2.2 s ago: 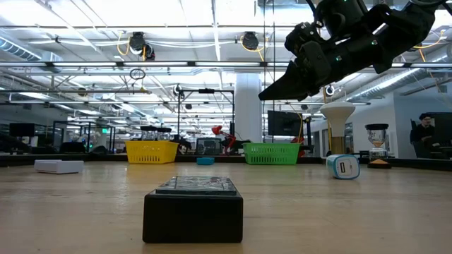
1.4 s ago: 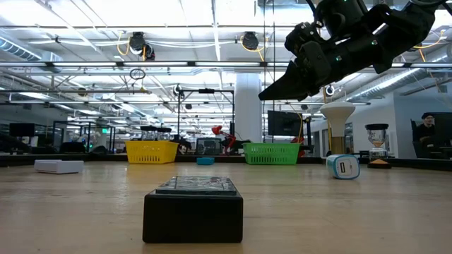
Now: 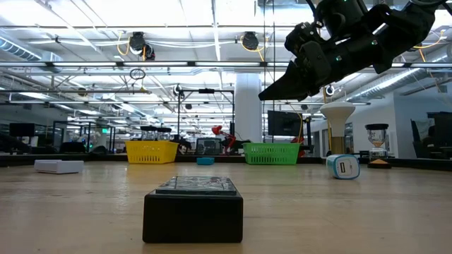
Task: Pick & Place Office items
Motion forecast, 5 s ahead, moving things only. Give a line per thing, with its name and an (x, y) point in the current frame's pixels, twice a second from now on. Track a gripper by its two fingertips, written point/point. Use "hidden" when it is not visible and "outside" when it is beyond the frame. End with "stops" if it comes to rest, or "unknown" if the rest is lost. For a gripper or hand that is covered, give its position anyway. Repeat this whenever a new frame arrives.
small white box: (59, 167) (59, 167) (59, 167) (59, 167) (88, 148) (125, 125) (170, 80) (193, 65) (205, 64) (205, 66) (206, 69)
robot's left gripper: outside outside (83, 109)/(74, 107) (84, 151)/(51, 157) (83, 171)/(55, 178) (131, 135)/(121, 137) (170, 59)/(163, 52) (200, 53)/(196, 46) (209, 50)/(206, 42) (209, 53)/(207, 45) (209, 58)/(208, 47)
robot's right gripper: (259, 96)/(259, 96) (259, 95)/(259, 95) (259, 95)/(259, 95) (259, 95)/(259, 95) (259, 95)/(259, 95) (260, 96)/(260, 96) (248, 86)/(248, 88) (217, 67)/(222, 78) (198, 70)/(212, 80) (199, 65)/(208, 69) (201, 67)/(207, 70)

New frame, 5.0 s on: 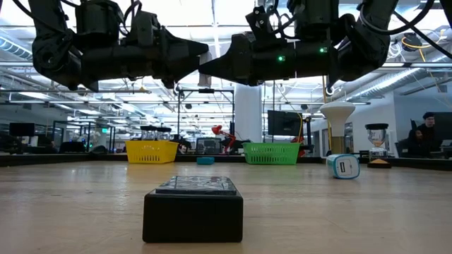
small white box: (206, 69) (240, 72) (262, 87) (267, 111) (274, 139) (276, 145) (276, 152) stops
robot's left gripper: (209, 58)/(208, 47) (182, 50)/(182, 41) (159, 91)/(159, 90) (157, 93)/(157, 92) (157, 95)/(157, 94) (157, 96)/(156, 95) (157, 97)/(156, 96) (157, 96)/(157, 95) (158, 89)/(157, 88) (153, 85)/(153, 84) (149, 85)/(149, 85)
robot's right gripper: (201, 67)/(207, 70) (225, 67)/(233, 70) (260, 87)/(269, 90) (259, 111)/(268, 113) (270, 140)/(279, 140) (274, 144)/(284, 144) (276, 150)/(287, 150) (274, 150)/(288, 150) (270, 124)/(275, 124) (246, 93)/(247, 93) (307, 112)/(307, 112)

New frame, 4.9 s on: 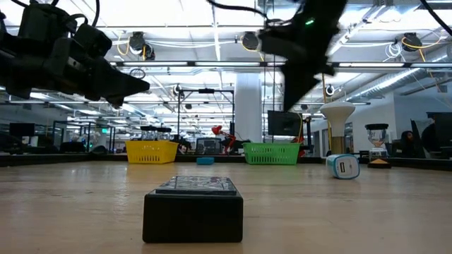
blue and white USB charger: (343, 167) (343, 167) (343, 167) (343, 166) (343, 166) (335, 161) (295, 139) (248, 113) (227, 99) (222, 93) (175, 86)
robot's left gripper: (149, 85)/(148, 84) (150, 89)/(150, 89) (149, 95)/(149, 94) (150, 95)/(150, 94) (150, 95)/(150, 95) (151, 96)/(150, 95) (181, 100)/(181, 87) (218, 111)/(226, 87) (221, 109)/(231, 86) (227, 99)/(231, 85) (200, 92)/(202, 83)
robot's right gripper: (284, 112)/(284, 112) (340, 110)/(350, 111) (335, 159)/(362, 163) (363, 175)/(381, 174) (336, 163)/(359, 166) (341, 172)/(350, 171) (261, 133)/(266, 129) (235, 118)/(239, 112) (225, 103)/(230, 97) (222, 97)/(227, 91) (225, 98)/(234, 88)

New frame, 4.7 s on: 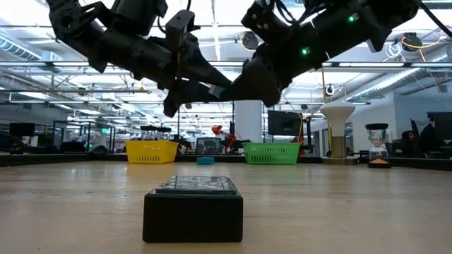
blue and white USB charger: (220, 91) (144, 83) (19, 44) hidden hidden hidden hidden hidden hidden hidden hidden
robot's left gripper: (226, 96)/(229, 85) (151, 94)/(147, 84) (28, 61)/outside outside outside outside outside outside outside outside outside
robot's right gripper: (221, 96)/(227, 90) (229, 100)/(236, 91) (241, 108)/(242, 107) (245, 117)/(245, 117) (245, 117)/(245, 117) (245, 118)/(245, 118) (249, 122)/(249, 122) (252, 124)/(252, 124) stops

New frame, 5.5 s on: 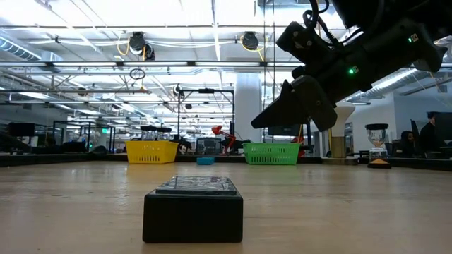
hourglass with orange sand: (378, 146) (378, 146) (378, 146) (378, 146) (378, 146) (378, 146) (378, 146) (378, 146) (378, 146) (377, 146) (360, 142)
robot's left gripper: outside outside outside outside outside outside (162, 59)/(156, 56) (177, 86)/(171, 84) (178, 96)/(173, 94) (178, 96)/(173, 94) (175, 90)/(171, 88)
robot's right gripper: (252, 125)/(252, 125) (252, 124)/(252, 124) (252, 124)/(252, 124) (252, 124)/(252, 124) (250, 125)/(251, 125) (254, 121)/(254, 121) (303, 102)/(303, 102) (358, 113)/(366, 113) (366, 120)/(385, 119) (364, 143)/(382, 142) (355, 139)/(367, 139)

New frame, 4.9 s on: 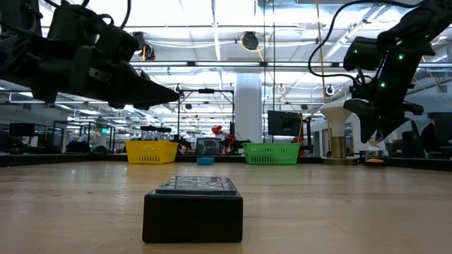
hourglass with orange sand: (374, 145) (305, 131) (238, 130) (211, 135) (208, 142) stops
robot's left gripper: (177, 94)/(173, 92) (166, 96)/(163, 94) (167, 95)/(165, 92) (167, 95)/(165, 92) (167, 95)/(165, 93) (167, 101)/(166, 97) (168, 102)/(168, 99) (183, 108)/(183, 107) (186, 106)/(191, 103) (206, 116)/(218, 110) (207, 126)/(219, 125)
robot's right gripper: (363, 141)/(375, 141) (298, 121)/(307, 125) (223, 119)/(233, 122) (205, 123)/(213, 125) (196, 131)/(205, 133) (194, 125)/(206, 126) (220, 89)/(225, 91) (262, 99)/(262, 99) (268, 88)/(268, 88) stops

